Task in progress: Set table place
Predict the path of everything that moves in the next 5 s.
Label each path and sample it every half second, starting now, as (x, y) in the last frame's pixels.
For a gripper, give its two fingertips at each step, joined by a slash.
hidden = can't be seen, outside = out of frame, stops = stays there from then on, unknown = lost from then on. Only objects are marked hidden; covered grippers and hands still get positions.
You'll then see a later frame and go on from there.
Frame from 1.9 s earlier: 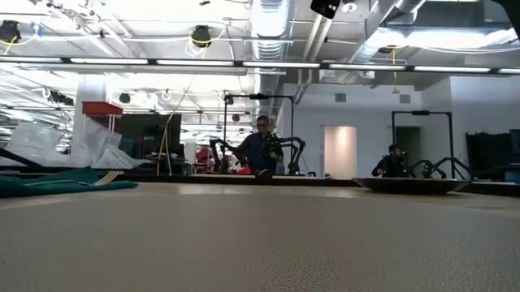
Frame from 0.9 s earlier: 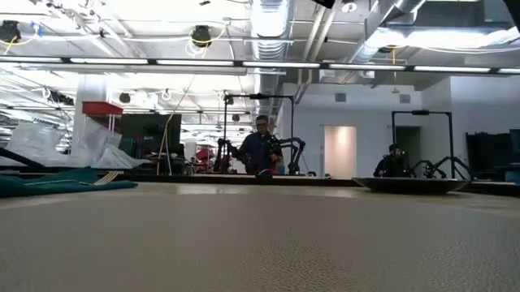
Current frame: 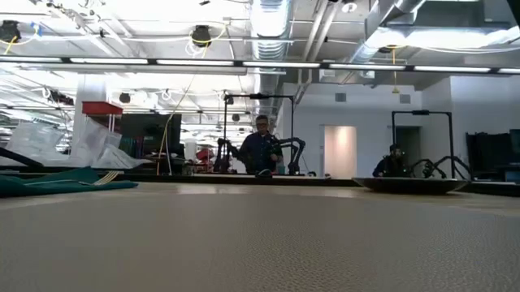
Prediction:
gold knife: hidden hidden hidden hidden hidden hidden hidden (8, 191) hidden (106, 133) (220, 145)
round grey placemat: (260, 242) (260, 242) (260, 242) (260, 242) (260, 242) (260, 242) (260, 242) (260, 242) (260, 242) (265, 242) (286, 240)
left gripper: outside outside outside outside outside outside outside outside outside (37, 86)/(54, 84) (192, 107)/(205, 103)

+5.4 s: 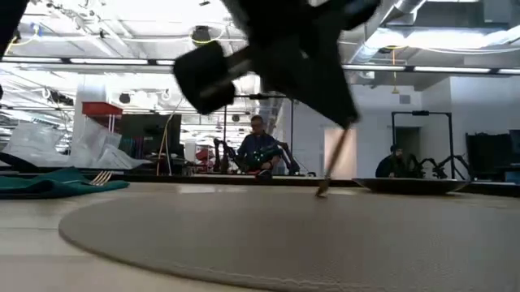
gold knife: (335, 157) (398, 151) (390, 171) (390, 167) (399, 162) (405, 175) (418, 208) (420, 210) stops
round grey placemat: (305, 238) (313, 234) stops
left gripper: (346, 128)/(357, 121) (404, 109)/(416, 98) (416, 153)/(429, 142) (426, 145)/(439, 133) (440, 134)/(454, 120) (440, 131)/(456, 117) (435, 128)/(452, 114) (349, 132)/(359, 124) (292, 122)/(298, 118) (279, 90)/(285, 87) (266, 58)/(271, 55)

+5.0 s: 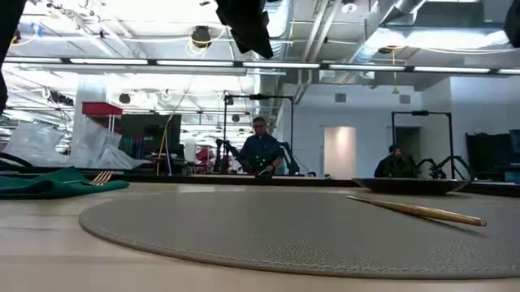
gold spoon with green handle: hidden hidden hidden hidden hidden (510, 180) (483, 174) (447, 171) (445, 201) (434, 203) (433, 204)
left gripper: (266, 58)/(271, 55) (265, 63)/(270, 60) (262, 64)/(267, 61) (260, 65)/(265, 62) (259, 66)/(264, 62) (241, 95)/(246, 92) (222, 132)/(227, 128) (213, 153)/(219, 150) (216, 152)/(222, 148) (222, 150)/(227, 147) (263, 123)/(269, 120)
right gripper: outside outside outside outside outside (496, 174)/(505, 179) (446, 164)/(456, 169) (378, 154)/(389, 161) (373, 180)/(383, 186) (364, 180)/(375, 186) (370, 177)/(386, 180)

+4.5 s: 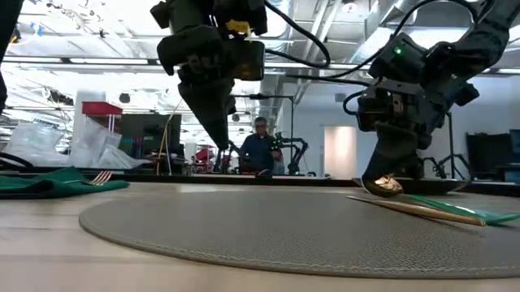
dark plate: (411, 185) (411, 185) (411, 185) (411, 185) (411, 185) (385, 184) (353, 183) (320, 182) (314, 182) stops
left gripper: (222, 150)/(227, 147) (263, 123)/(269, 120) (304, 95)/(310, 93) (297, 102)/(302, 99) (295, 105)/(300, 102) (280, 117)/(285, 115) (261, 133)/(265, 130) (242, 149)/(245, 146) (241, 154)/(246, 147) (245, 158)/(252, 145) (249, 161)/(258, 142)
right gripper: (364, 180)/(375, 186) (370, 177)/(386, 180) (377, 175)/(397, 175) (425, 159)/(441, 161) (430, 166)/(437, 166) (387, 170)/(393, 170) (336, 173)/(341, 172) (284, 175)/(290, 174) (294, 173)/(301, 174) (318, 170)/(329, 174) (343, 167)/(356, 174)

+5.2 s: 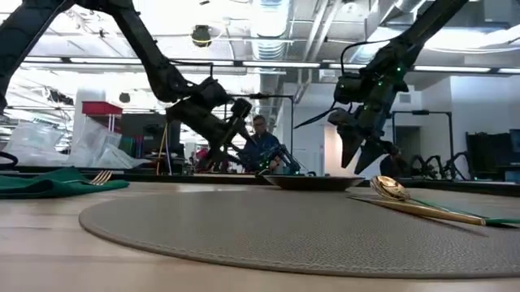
dark plate: (314, 182) (314, 182) (314, 182) (304, 182) (301, 182) (297, 182) (294, 180) (302, 172) (294, 159) (272, 142) (251, 126)
left gripper: (247, 165)/(257, 144) (249, 164)/(259, 144) (251, 168)/(261, 151) (248, 166)/(258, 152) (233, 158)/(242, 154) (250, 180)/(260, 169) (260, 182)/(265, 170) (268, 170)/(270, 160) (256, 160)/(258, 148) (228, 151)/(233, 137) (201, 143)/(207, 126)
right gripper: (344, 168)/(357, 174) (349, 169)/(362, 174) (344, 182)/(357, 188) (336, 182)/(347, 187) (335, 182)/(345, 186) (335, 182)/(337, 186) (336, 181)/(336, 185) (321, 167)/(324, 167) (321, 148)/(326, 146) (339, 132)/(344, 131) (358, 117)/(362, 116)

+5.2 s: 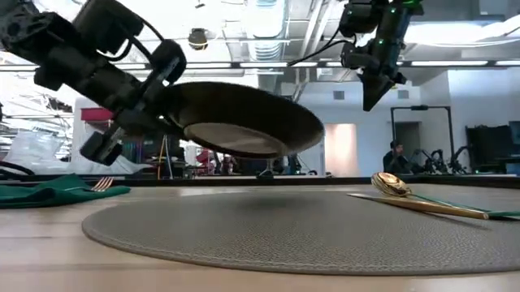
gold knife: (423, 206) (422, 206) (418, 206) (414, 206) (402, 206) (374, 206) (339, 207) (326, 207) stops
gold spoon with green handle: (434, 200) (434, 200) (431, 200) (426, 200) (418, 200) (396, 199) (369, 198) (358, 197) stops
dark plate: (242, 119) (257, 141) (260, 165) (247, 186) (235, 193) (223, 192) (211, 191) (206, 191) stops
round grey placemat: (315, 230) (316, 230) (314, 229) (311, 229) (303, 228) (281, 226) (253, 222) (242, 221) stops
left gripper: (190, 140)/(197, 122) (196, 159)/(201, 143) (189, 175)/(204, 160) (168, 188)/(196, 173) (158, 191)/(186, 180) (154, 187)/(179, 180) (151, 182)/(174, 178) (108, 165)/(129, 165) (61, 164)/(77, 165) (49, 176)/(61, 177) (50, 186)/(60, 187)
right gripper: (365, 110)/(369, 110) (367, 111)/(371, 111) (368, 111)/(372, 111) (367, 111)/(371, 111) (367, 111)/(371, 111) (366, 110)/(370, 110) (365, 109)/(369, 109) (365, 109)/(369, 109) (372, 117)/(376, 117) (377, 123)/(381, 123) (377, 123)/(382, 123)

